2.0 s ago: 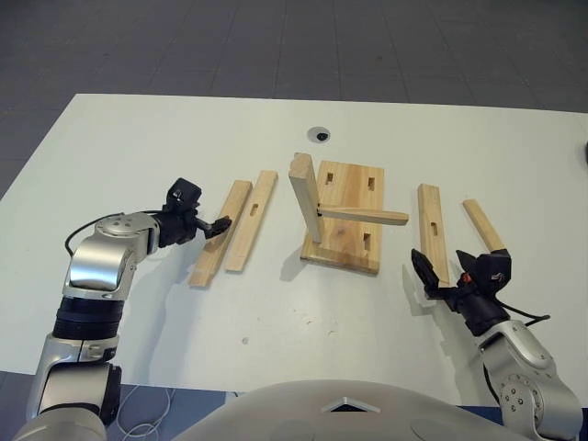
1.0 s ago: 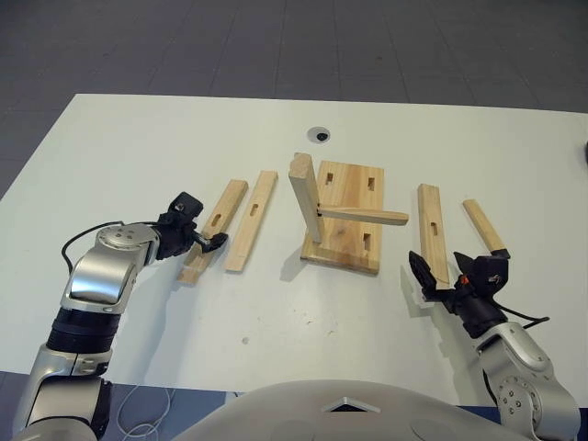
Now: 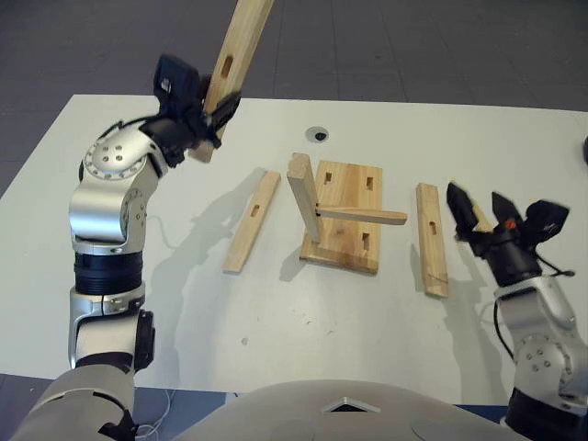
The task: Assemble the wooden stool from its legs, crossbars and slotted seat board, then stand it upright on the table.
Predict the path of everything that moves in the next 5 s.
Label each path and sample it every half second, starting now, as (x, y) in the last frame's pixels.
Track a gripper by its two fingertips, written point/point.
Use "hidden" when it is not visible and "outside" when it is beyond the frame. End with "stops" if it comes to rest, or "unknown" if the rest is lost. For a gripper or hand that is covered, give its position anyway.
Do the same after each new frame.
slotted wooden seat board: (345, 217) (345, 217) (345, 217) (345, 217) (345, 217) (345, 217) (346, 217) (351, 216) (353, 215) (357, 207) (360, 203)
wooden stool leg: (306, 196) (306, 196) (306, 196) (306, 196) (306, 196) (306, 196) (309, 197) (324, 202) (327, 199) (339, 194) (347, 192)
wooden stool leg: (229, 66) (344, 46) (393, 50) (404, 61) (415, 59) (470, 66) (521, 127) (507, 138) (502, 158) (494, 164) (479, 169)
black-tipped wooden crossbar: (363, 215) (363, 215) (363, 215) (363, 215) (363, 215) (363, 215) (366, 215) (378, 213) (380, 210) (390, 200) (396, 193)
left gripper: (241, 93)/(209, 75) (342, 84)/(318, 46) (380, 93)/(359, 50) (378, 104)/(360, 62) (374, 99)/(353, 52) (345, 94)/(313, 29) (294, 172)/(285, 124) (325, 222)/(323, 167) (340, 208)/(334, 174) (358, 198)/(347, 173) (367, 195)/(353, 170)
right gripper: (450, 183)/(493, 192) (436, 52)/(502, 55) (437, 0)/(489, 0) (442, 0)/(462, 0) (456, 0)/(476, 0) (519, 11)/(537, 13) (578, 62)/(586, 71) (551, 85)/(578, 93) (527, 111)/(553, 120) (501, 123)/(529, 132) (477, 132)/(508, 139)

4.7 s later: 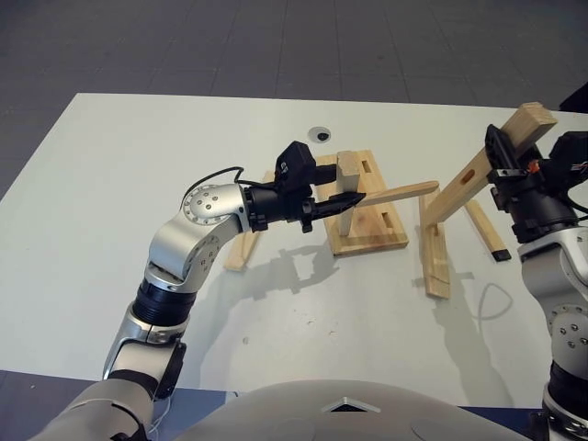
wooden stool leg: (346, 192) (348, 193) (349, 193) (349, 193) (348, 193) (347, 193) (346, 193) (341, 194) (338, 193) (331, 186) (331, 186)
wooden stool leg: (490, 164) (471, 173) (456, 178) (453, 170) (450, 168) (447, 169) (443, 169) (438, 173) (435, 175) stops
black-tipped wooden crossbar: (395, 194) (397, 193) (398, 192) (396, 192) (395, 192) (393, 191) (392, 191) (387, 193) (383, 194) (378, 193) (378, 193)
left gripper: (366, 195)/(353, 170) (368, 195)/(354, 170) (369, 195)/(355, 171) (370, 196)/(355, 172) (369, 196)/(353, 172) (366, 196)/(352, 172) (364, 196)/(350, 173) (360, 199)/(345, 176) (360, 199)/(343, 177) (364, 141)/(335, 118) (378, 38)/(329, 22)
right gripper: (490, 125)/(520, 133) (469, 136)/(501, 142) (452, 144)/(484, 148) (447, 137)/(480, 142) (445, 135)/(477, 140) (443, 135)/(474, 139) (442, 134)/(472, 139) (436, 140)/(465, 144) (445, 117)/(473, 121) (490, 41)/(522, 56) (490, 38)/(515, 53)

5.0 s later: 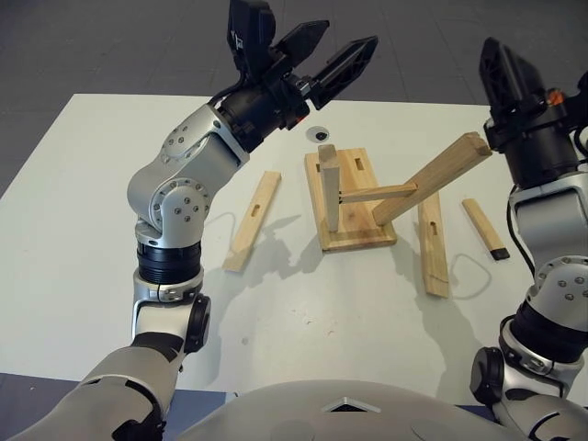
slotted wooden seat board: (349, 199) (349, 198) (350, 197) (347, 185) (339, 160) (331, 134) (331, 134) (332, 136) (335, 141) (364, 177) (377, 191)
wooden stool leg: (331, 186) (330, 188) (329, 189) (326, 176) (320, 139) (313, 103) (313, 103) (327, 108) (337, 116) (369, 161) (379, 178)
wooden stool leg: (432, 177) (433, 181) (433, 185) (427, 172) (409, 135) (391, 97) (391, 97) (397, 93) (402, 92) (446, 139) (467, 162)
wooden stool leg: (434, 240) (434, 240) (434, 240) (434, 240) (434, 240) (434, 240) (434, 240) (434, 240) (434, 240) (452, 244) (469, 246)
black-tipped wooden crossbar: (378, 193) (378, 196) (378, 199) (374, 186) (362, 148) (351, 109) (351, 109) (361, 109) (369, 111) (402, 159) (417, 180)
left gripper: (378, 38)/(329, 22) (373, 66)/(340, 55) (369, 94)/(350, 88) (356, 100)/(341, 96) (329, 73)/(303, 67) (301, 45)/(266, 37) (346, 78)/(305, 56) (353, 82)/(324, 64) (353, 94)/(335, 77) (391, 147)/(372, 124) (412, 129)/(380, 104)
right gripper: (490, 38)/(515, 53) (496, 56)/(518, 69) (502, 74)/(520, 85) (504, 86)/(522, 96) (502, 89)/(524, 100) (499, 91)/(526, 104) (469, 100)/(510, 119) (463, 109)/(507, 129) (463, 116)/(507, 136) (454, 122)/(498, 138) (453, 115)/(488, 128)

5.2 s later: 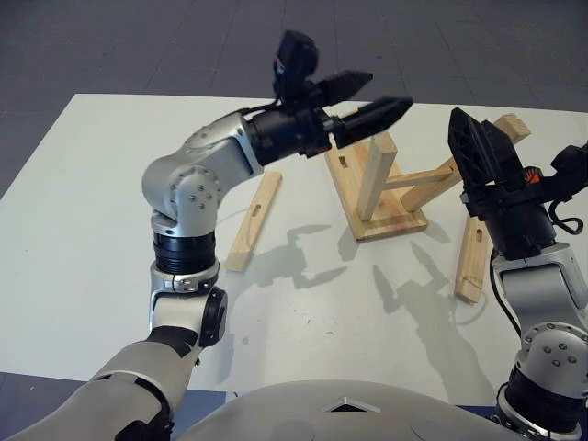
slotted wooden seat board: (376, 188) (376, 188) (377, 188) (371, 188) (348, 201) (374, 192) (400, 182) (410, 178) (402, 181) (362, 201) (338, 214)
wooden stool leg: (376, 175) (376, 175) (382, 174) (396, 175) (403, 197) (412, 183) (422, 169) (427, 163) (430, 166) (423, 184) (414, 202)
wooden stool leg: (466, 163) (466, 163) (470, 160) (468, 151) (439, 144) (468, 148) (496, 153) (508, 153) (499, 148) (452, 143) (419, 141)
black-tipped wooden crossbar: (416, 178) (416, 178) (421, 177) (425, 171) (418, 174) (436, 171) (453, 168) (461, 166) (457, 165) (428, 172) (406, 177)
left gripper: (413, 100)/(373, 75) (366, 0)/(322, 8) (363, 19)/(316, 28) (363, 37)/(316, 41) (356, 51)/(312, 50) (360, 74)/(318, 68) (364, 96)/(324, 87) (368, 107)/(327, 97) (361, 108)/(321, 101) (347, 116)/(309, 107) (343, 122)/(307, 112)
right gripper: (456, 108)/(485, 120) (355, 146)/(399, 135) (374, 148)/(404, 140) (392, 154)/(421, 149) (400, 189)/(430, 174) (406, 169)/(443, 153) (413, 149)/(457, 132) (427, 132)/(463, 121) (438, 134)/(461, 127) (439, 160)/(455, 144) (431, 196)/(448, 172)

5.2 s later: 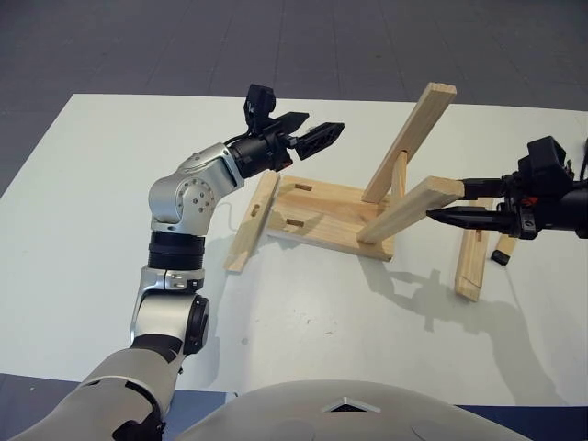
slotted wooden seat board: (333, 217) (334, 216) (334, 216) (334, 217) (336, 221) (338, 224) stops
wooden stool leg: (410, 209) (415, 207) (415, 206) (416, 192) (406, 151) (351, 140) (307, 130) stops
wooden stool leg: (410, 141) (411, 140) (409, 139) (392, 132) (347, 119) (373, 128) (394, 134) stops
black-tipped wooden crossbar: (399, 179) (401, 178) (401, 177) (394, 168) (371, 145) (359, 144) (349, 143) stops
black-tipped wooden crossbar: (510, 239) (510, 239) (510, 239) (510, 239) (510, 239) (510, 239) (510, 238) (509, 234) (507, 230) (516, 204) (530, 76)
left gripper: (345, 124)/(309, 114) (332, 144)/(298, 128) (322, 189)/(305, 144) (318, 210)/(305, 165) (324, 217)/(303, 176) (288, 169)/(245, 142) (260, 130)/(200, 115) (260, 130)/(201, 117) (259, 131)/(202, 119) (267, 113)/(210, 103) (305, 19)/(246, 17)
right gripper: (426, 213)/(445, 186) outside (458, 142)/(514, 117) (400, 210)/(451, 182) (426, 189)/(482, 172) (487, 199)/(541, 195) (532, 210)/(582, 215) (517, 222)/(553, 224) (503, 234)/(523, 233) (509, 213)/(526, 213) (523, 89)/(544, 85)

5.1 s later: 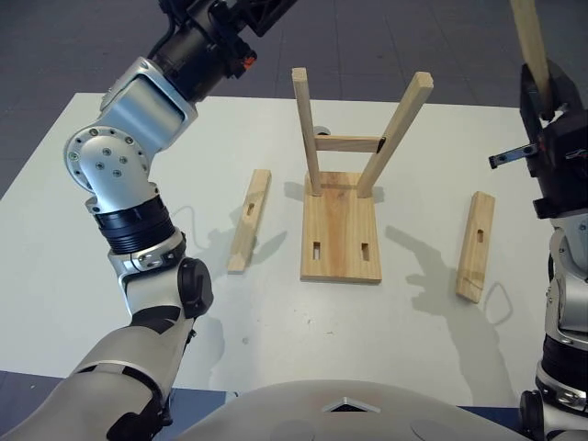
black-tipped wooden crossbar: (533, 51) (425, 59) (410, 70) (388, 92) (378, 100) (375, 98) (348, 111) (287, 144) (226, 177) (235, 181) (234, 184)
left gripper: (312, 0)/(253, 0) (393, 40)/(354, 66) (409, 25)/(368, 66) (419, 27)/(376, 68) (392, 36)/(361, 65) (365, 46)/(350, 58) (330, 62)/(315, 69) (277, 103)/(260, 110) (223, 144)/(205, 151) (234, 148)/(215, 154) (231, 152)/(212, 158)
right gripper: (526, 64)/(548, 60) (455, 65)/(438, 90) (438, 76)/(422, 101) (414, 97)/(400, 120) (403, 105)/(390, 128) (403, 104)/(389, 126) (418, 117)/(418, 128) (455, 140)/(498, 129) (493, 164)/(578, 131) (489, 164)/(571, 133) (489, 161)/(572, 130)

